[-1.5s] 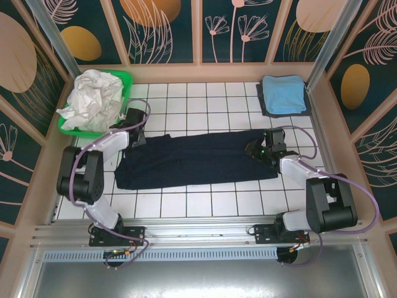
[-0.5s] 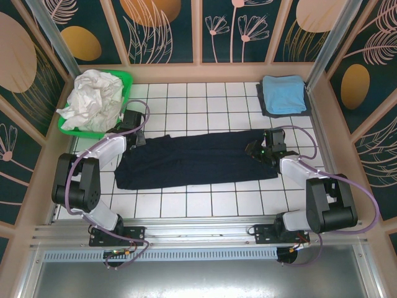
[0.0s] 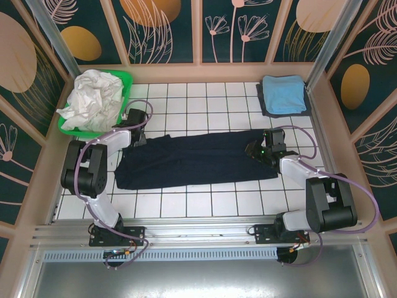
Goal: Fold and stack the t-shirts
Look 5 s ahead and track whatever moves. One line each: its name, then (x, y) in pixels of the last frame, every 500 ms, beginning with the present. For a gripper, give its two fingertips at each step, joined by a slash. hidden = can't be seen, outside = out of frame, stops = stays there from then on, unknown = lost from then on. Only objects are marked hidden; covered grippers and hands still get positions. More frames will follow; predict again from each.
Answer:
robot's left gripper: (113, 137)/(119, 134) (116, 135)/(116, 135) (112, 132)/(112, 131) (116, 137)/(117, 137) (137, 159)/(137, 159) (141, 162)/(145, 160) (127, 160)/(138, 153) (144, 145)/(153, 142) (137, 144)/(148, 140) (146, 142)/(147, 142) (158, 147)/(159, 147)
robot's right gripper: (259, 151)/(265, 155) (260, 151)/(266, 155) (260, 151)/(266, 155) (260, 152)/(266, 156) (255, 148)/(261, 151) (249, 147)/(254, 150) (254, 157)/(259, 160) (260, 159)/(265, 163) (263, 160)/(268, 163) stops

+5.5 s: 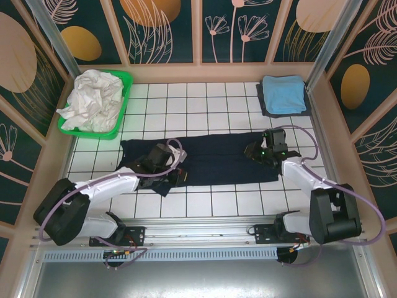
dark navy t-shirt: (197, 161) (197, 161) (198, 161) (207, 161) (207, 161) (207, 161) (206, 160) (206, 160) stops
robot's left gripper: (172, 165)/(173, 165) (162, 172)/(168, 171) (137, 154)/(154, 145) (124, 156)/(132, 151) (123, 151)/(133, 145) (122, 148)/(130, 143) (123, 143)/(125, 142) (119, 141)/(119, 141) (118, 144)/(123, 141) (120, 140)/(120, 140) (118, 129)/(118, 129)
robot's right gripper: (258, 153)/(264, 157) (251, 148)/(257, 151) (260, 159)/(265, 163) (270, 159)/(275, 163) stops

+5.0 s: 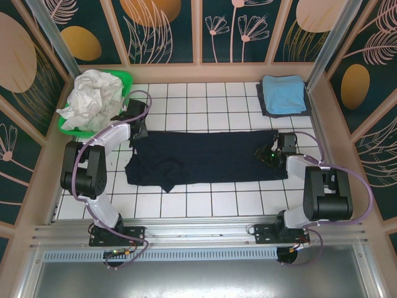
robot's left gripper: (118, 129)/(118, 128) (112, 136)/(121, 131) (122, 148)/(125, 146) (121, 143)/(121, 143) (111, 145)/(120, 140) (132, 165)/(138, 161) (132, 168)/(138, 164) (131, 165)/(132, 165) (123, 161)/(123, 161) (115, 158)/(126, 150) (134, 144)/(144, 138)
robot's right gripper: (268, 158)/(273, 162) (268, 158)/(273, 162) (268, 158)/(273, 162) (268, 158)/(273, 162) (267, 158)/(272, 162) (267, 158)/(272, 162) (267, 158)/(272, 162) (267, 158)/(272, 162) (267, 158)/(272, 162) (265, 157)/(271, 161) (257, 157)/(263, 160)

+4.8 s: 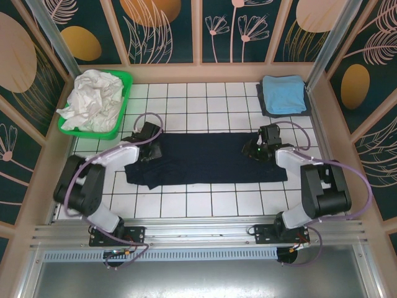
dark navy t-shirt: (204, 158) (202, 154) (201, 156) (201, 157) (200, 159) (200, 159) (199, 156) (199, 152) (198, 147) (196, 140) (195, 133)
robot's left gripper: (129, 149)/(139, 143) (142, 120)/(152, 114) (156, 110)/(166, 104) (183, 96)/(193, 89) (163, 102)/(181, 92) (147, 179)/(162, 172) (163, 193)/(175, 188) (175, 203)/(180, 201) (170, 180)/(170, 180) (152, 153)/(153, 153) (154, 130)/(154, 130)
robot's right gripper: (256, 152)/(262, 155) (245, 169)/(252, 171) (239, 165)/(246, 167) (208, 174)/(216, 175) (233, 183)/(244, 185) (243, 199)/(254, 202) (241, 204)/(250, 206) (241, 200)/(243, 200) (239, 180)/(239, 180) (233, 145)/(233, 145) (229, 128)/(229, 128)

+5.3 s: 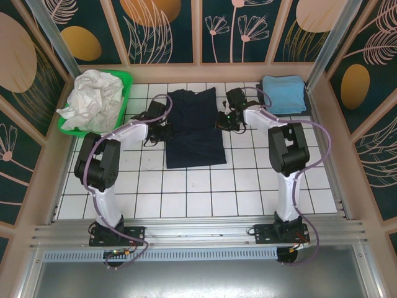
robot's left gripper: (153, 131)/(154, 131) (151, 120)/(158, 116) (142, 117)/(152, 112) (141, 159)/(151, 152) (150, 162)/(159, 155) (158, 157)/(158, 157) (152, 150)/(152, 150) (147, 131)/(147, 131) (149, 117)/(149, 117) (151, 106)/(152, 105) (142, 106)/(149, 101)
robot's right gripper: (228, 127)/(229, 128) (226, 123)/(233, 125) (207, 127)/(213, 128) (220, 137)/(227, 138) (230, 161)/(240, 164) (229, 159)/(230, 159) (231, 156)/(231, 156) (234, 135)/(234, 135) (234, 122)/(235, 122) (231, 109)/(231, 109) (229, 101)/(238, 104)

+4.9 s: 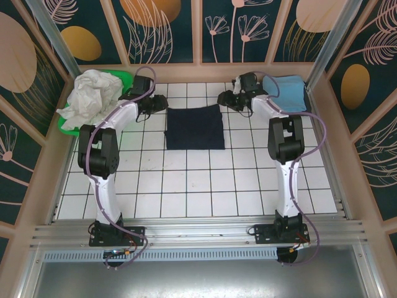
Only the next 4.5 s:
dark navy t-shirt: (195, 129) (195, 129) (200, 128) (204, 148) (206, 136) (206, 140) (207, 144) (207, 145) (205, 146) (200, 149)
robot's left gripper: (143, 105)/(150, 100) (159, 111)/(166, 107) (157, 116)/(165, 111) (172, 142)/(180, 138) (176, 123)/(186, 120) (166, 111)/(181, 106) (164, 129)/(178, 124) (168, 133)/(179, 129) (170, 143)/(174, 141) (165, 146)/(167, 145)
robot's right gripper: (227, 102)/(235, 105) (216, 110)/(222, 112) (225, 113)/(229, 115) (233, 149)/(239, 152) (235, 145)/(242, 147) (231, 154)/(240, 158) (236, 149)/(244, 154) (233, 148)/(241, 153) (219, 142)/(227, 149) (222, 147)/(231, 154)

